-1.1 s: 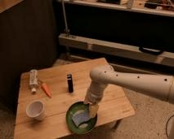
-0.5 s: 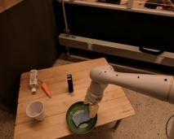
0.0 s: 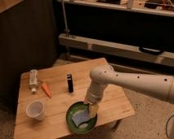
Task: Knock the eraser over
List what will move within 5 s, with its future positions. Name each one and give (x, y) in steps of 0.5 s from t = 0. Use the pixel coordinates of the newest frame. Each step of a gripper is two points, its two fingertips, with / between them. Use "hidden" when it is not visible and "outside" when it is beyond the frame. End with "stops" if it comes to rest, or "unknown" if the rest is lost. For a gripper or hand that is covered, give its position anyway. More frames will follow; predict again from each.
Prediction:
black eraser with white markings: (70, 83) (70, 83) (70, 83) (70, 83) (70, 83) (70, 83) (70, 83) (70, 83) (70, 83) (68, 84) (65, 85)
robot's right gripper: (90, 116)/(84, 103) (90, 116)/(84, 103) (90, 116)/(84, 103) (90, 116)/(84, 103) (90, 115)/(84, 102) (90, 91)/(89, 88) (91, 66)/(90, 65) (85, 68)/(85, 67) (80, 73)/(80, 72) (71, 74)/(71, 73) (71, 80)/(71, 79)

